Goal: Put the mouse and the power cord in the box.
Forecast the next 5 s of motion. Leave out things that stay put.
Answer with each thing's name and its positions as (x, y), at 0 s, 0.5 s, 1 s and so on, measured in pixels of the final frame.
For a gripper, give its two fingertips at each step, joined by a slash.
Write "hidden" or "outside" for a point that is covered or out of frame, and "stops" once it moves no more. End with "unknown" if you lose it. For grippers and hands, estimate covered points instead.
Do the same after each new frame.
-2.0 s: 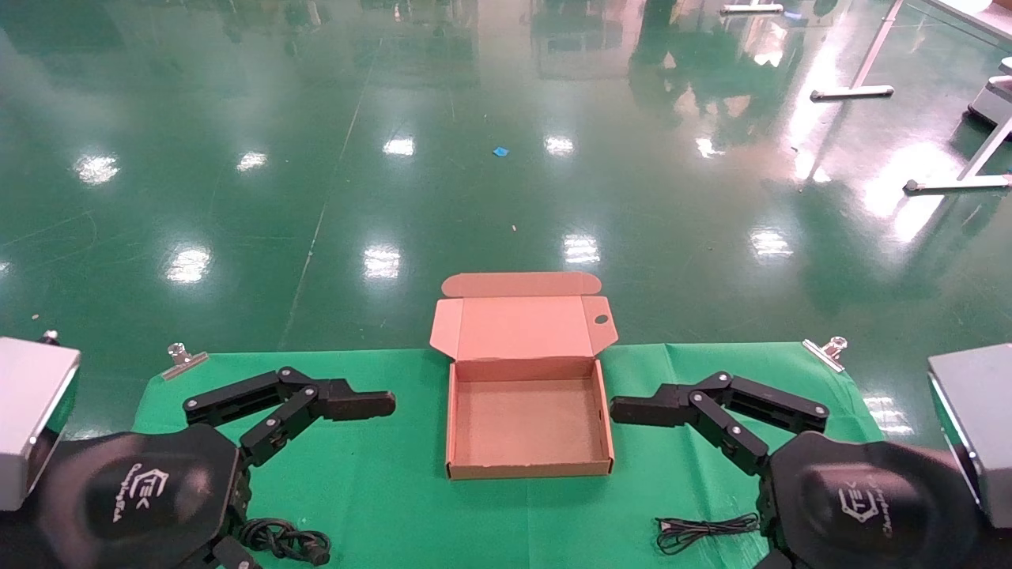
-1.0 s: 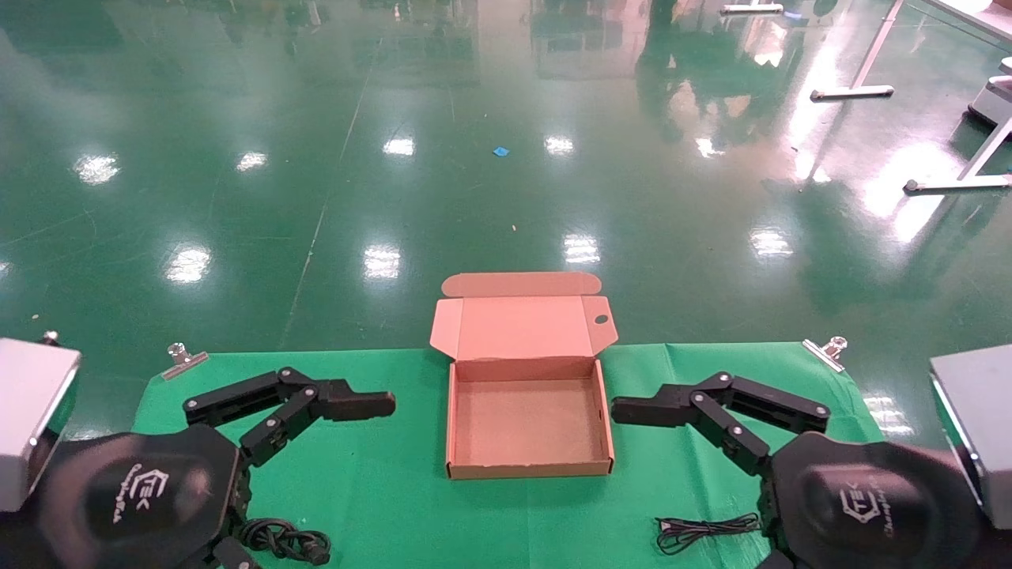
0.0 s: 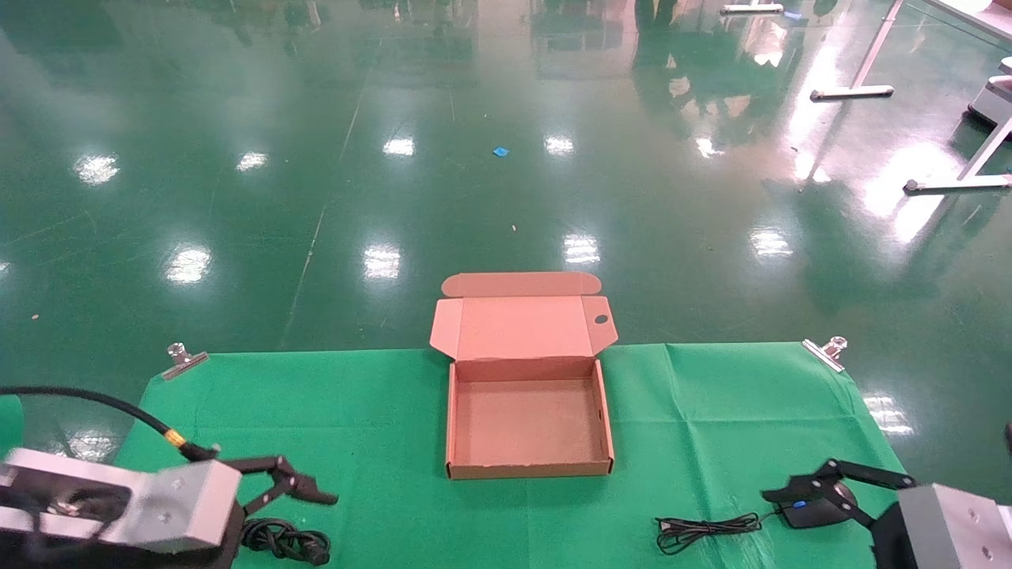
black wired mouse: (814, 503) (814, 503) (814, 503) hidden hidden hidden hidden hidden hidden (757, 437) (631, 345)
bundled black power cord: (278, 539) (278, 539) (278, 539) (278, 539) (278, 539) (279, 538) (281, 534) (283, 530) (288, 511) (323, 406) (394, 232)
robot's left gripper: outside/(329, 515) outside/(301, 532) (249, 567)/(279, 499) (240, 554)/(267, 489) (235, 561)/(262, 496) (234, 558)/(261, 495) (237, 555)/(261, 499) (246, 544)/(259, 512) (254, 539)/(260, 522) (314, 431)/(313, 415) (395, 253)/(389, 240)
robot's right gripper: outside/(771, 527) outside/(808, 527) (811, 543)/(781, 475) (766, 545)/(740, 480) (750, 553)/(726, 488) (744, 556)/(721, 492) (740, 551)/(721, 497) (732, 538)/(722, 509) (733, 514)/(730, 505) (722, 390)/(722, 387) (582, 318)/(581, 315)

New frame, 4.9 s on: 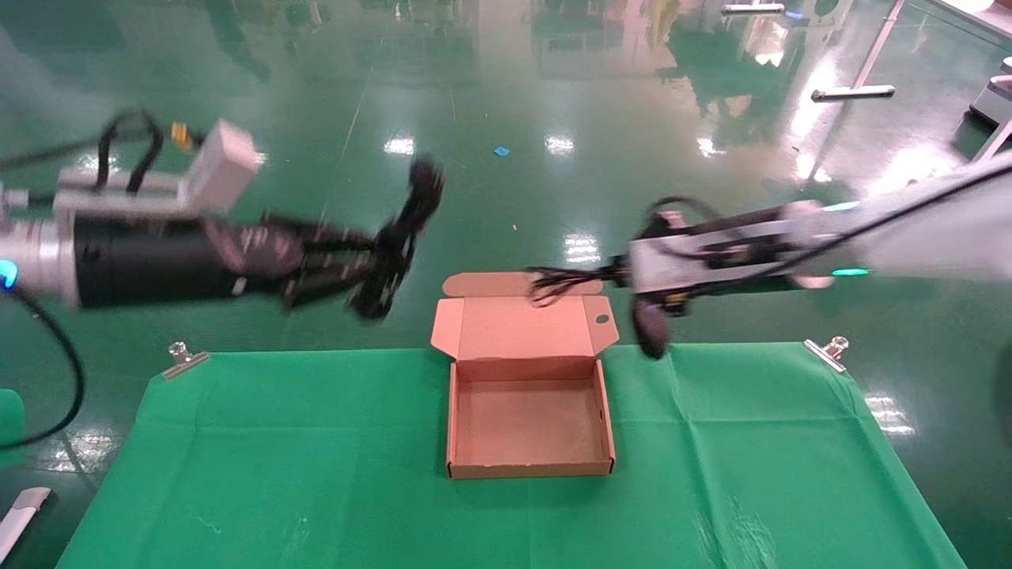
black wired mouse: (650, 326) (556, 420) (553, 443) stops
bundled black power cord: (398, 239) (377, 203) (391, 234) (451, 283) (523, 338) (540, 365) (550, 387) (550, 401) stops
robot's left gripper: (386, 282)/(381, 269) (381, 226)/(375, 212) (387, 270)/(382, 256) (436, 308)/(433, 292) (497, 364)/(497, 347) (528, 403)/(530, 388) (529, 393)/(528, 378) (530, 406)/(529, 379) (538, 437)/(525, 384) (518, 447)/(497, 377) (464, 469)/(446, 378)
robot's right gripper: (611, 314)/(611, 310) (520, 379)/(520, 376) (547, 407)/(547, 404) (555, 403)/(555, 397) (617, 378)/(615, 353) (704, 365)/(696, 314) (720, 368)/(710, 305) (700, 373)/(694, 308) (645, 386)/(652, 316) (614, 406)/(629, 328) (607, 464)/(622, 365)

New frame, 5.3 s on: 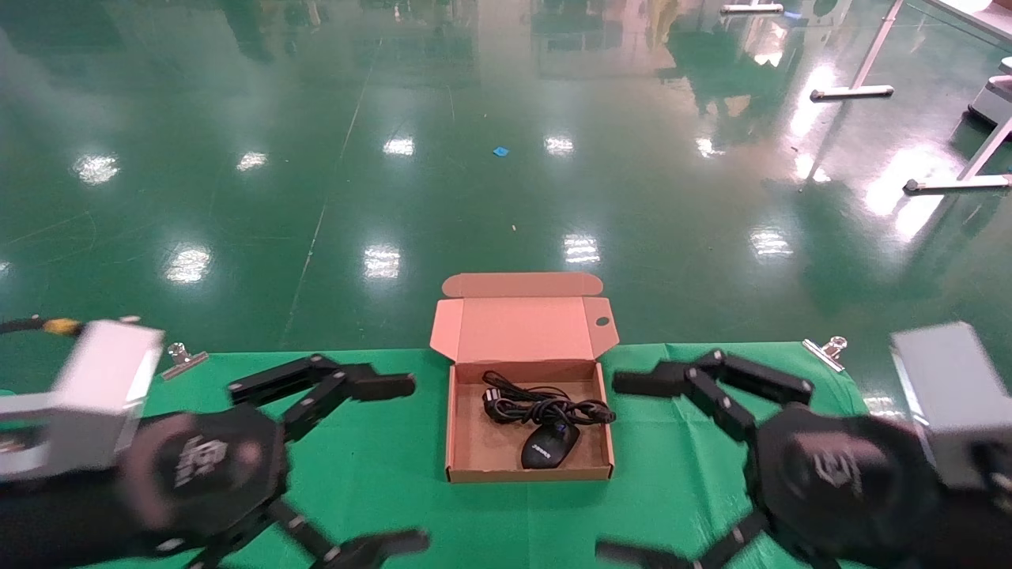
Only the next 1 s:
robot's left gripper: (413, 517)/(406, 398) outside/(369, 432) outside/(377, 424)
robot's right gripper: (615, 542)/(621, 414) outside/(618, 467) outside/(620, 457)

